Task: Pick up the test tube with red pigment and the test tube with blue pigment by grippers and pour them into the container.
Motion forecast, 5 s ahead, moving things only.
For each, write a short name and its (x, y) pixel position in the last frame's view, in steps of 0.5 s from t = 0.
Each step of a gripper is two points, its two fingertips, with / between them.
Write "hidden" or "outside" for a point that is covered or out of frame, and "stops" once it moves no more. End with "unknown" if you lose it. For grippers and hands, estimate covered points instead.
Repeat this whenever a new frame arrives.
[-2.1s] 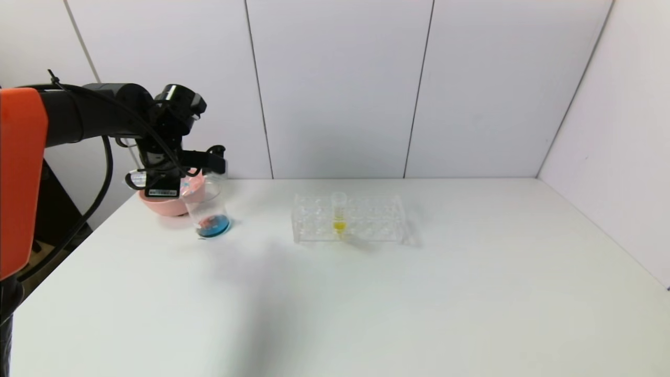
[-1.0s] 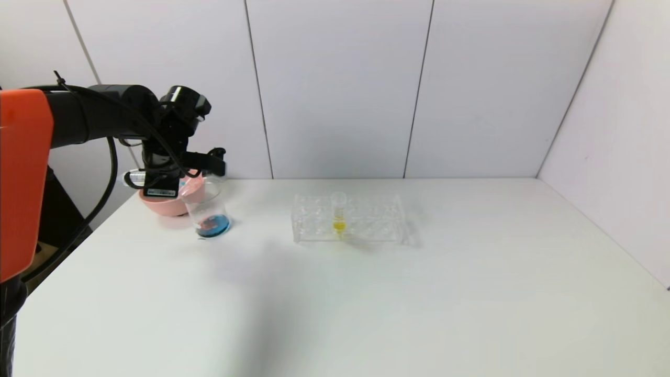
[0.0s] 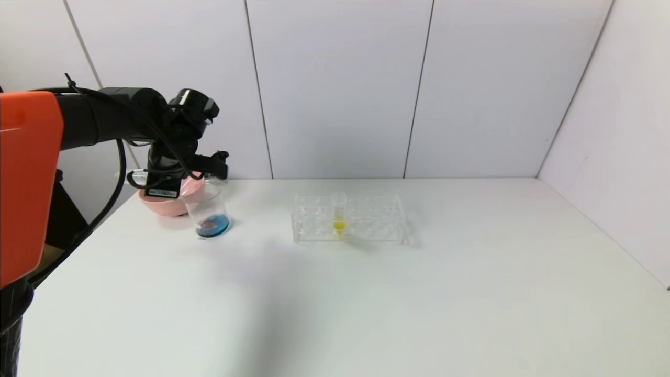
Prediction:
clear test tube: (179, 180) (175, 170) (172, 143) (174, 121) (170, 119) (166, 118) (153, 136) (147, 150) (147, 158) (168, 181) (170, 182)
robot's left gripper: (162, 175)/(161, 186) (162, 168)/(162, 178) (167, 152)/(175, 161) (171, 126)/(184, 130) (175, 116)/(188, 118) (172, 126)/(184, 126) (153, 145)/(165, 144) (148, 158)/(160, 157) (147, 166)/(159, 165) (137, 164)/(170, 162) (132, 156)/(179, 154)

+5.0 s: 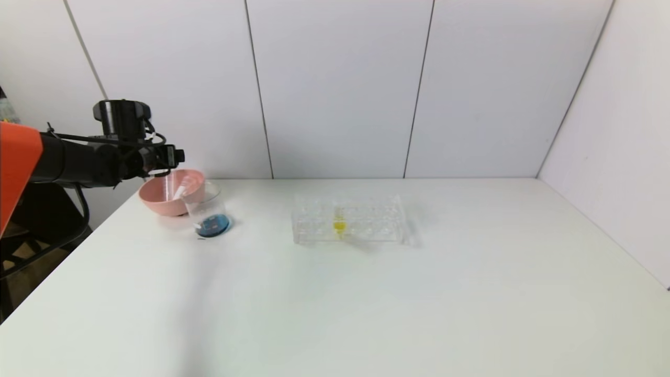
robot's left gripper: (132, 156)/(179, 154) (136, 134)/(186, 136) (113, 128)/(172, 132) (97, 134)/(161, 141) (55, 158)/(126, 168) outside/(40, 247) outside/(9, 345) outside outside stops

